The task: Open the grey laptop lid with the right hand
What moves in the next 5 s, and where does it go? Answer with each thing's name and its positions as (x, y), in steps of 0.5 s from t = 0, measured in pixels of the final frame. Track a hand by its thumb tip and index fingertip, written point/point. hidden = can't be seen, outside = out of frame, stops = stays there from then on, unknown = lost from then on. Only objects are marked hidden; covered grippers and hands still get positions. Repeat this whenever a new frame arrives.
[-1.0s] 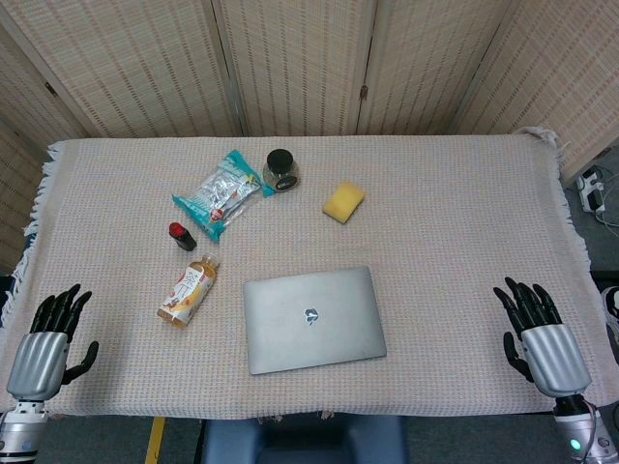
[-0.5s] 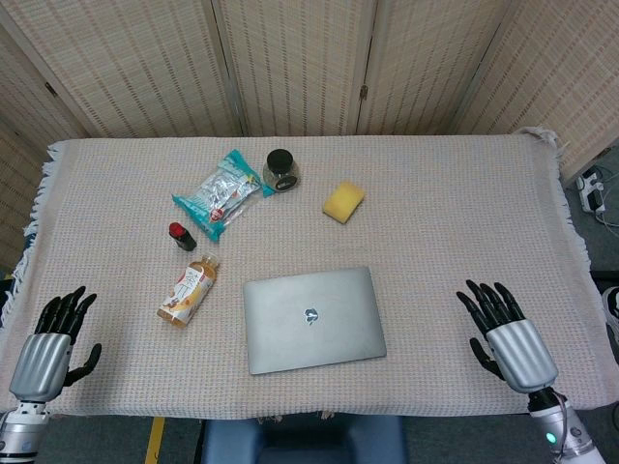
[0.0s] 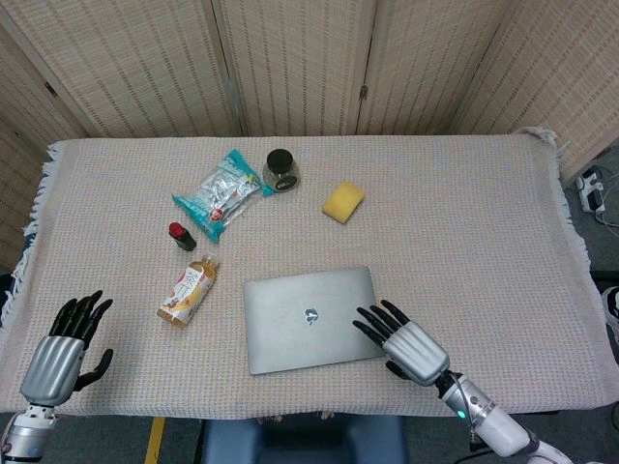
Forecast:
grey laptop: (312, 320) (312, 320) (311, 317) (309, 312) (304, 302) (300, 293) (297, 290) (297, 288) (297, 285) (298, 281) (298, 278)
left robot hand: (110, 350)/(112, 301) (113, 351)/(115, 301) (111, 350)/(112, 301) (111, 351)/(113, 302) (131, 355)/(136, 307) (166, 375)/(181, 330) (206, 371)/(227, 329) (230, 361)/(253, 322) (235, 349)/(259, 321) stops
right robot hand: (387, 362)/(353, 322) (338, 367)/(300, 333) (319, 365)/(280, 334) (312, 361)/(274, 331) (308, 352)/(269, 327) (299, 342)/(260, 312) (293, 333)/(254, 305) (292, 329)/(255, 301) (294, 327)/(256, 299) (296, 324)/(260, 297) (294, 316)/(261, 288)

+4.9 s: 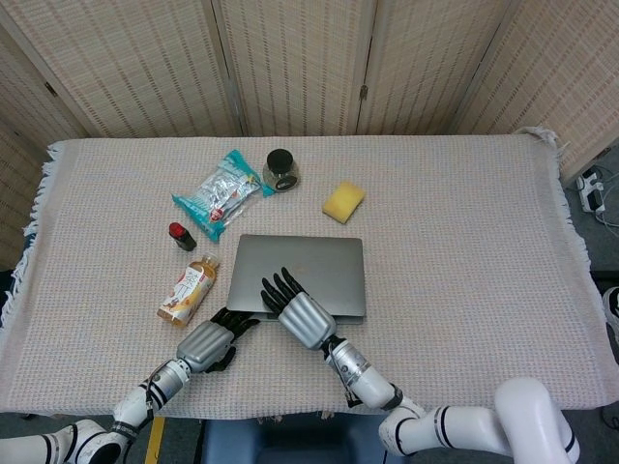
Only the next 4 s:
grey laptop: (298, 278) (298, 276) (298, 275) (298, 272) (296, 257) (296, 250) stops
left robot hand: (235, 348)/(259, 321) (235, 348)/(259, 322) (237, 349)/(261, 323) (237, 349)/(261, 323) (237, 349)/(261, 323) (237, 349)/(261, 323) (232, 348)/(257, 321) (193, 332)/(216, 298) (135, 312)/(150, 271)
right robot hand: (294, 319)/(261, 292) (292, 305)/(261, 275) (291, 273)/(268, 235) (296, 234)/(277, 196) (303, 203)/(287, 162) (310, 189)/(298, 144) (302, 197)/(286, 154) (363, 242)/(338, 193) (448, 283)/(430, 235)

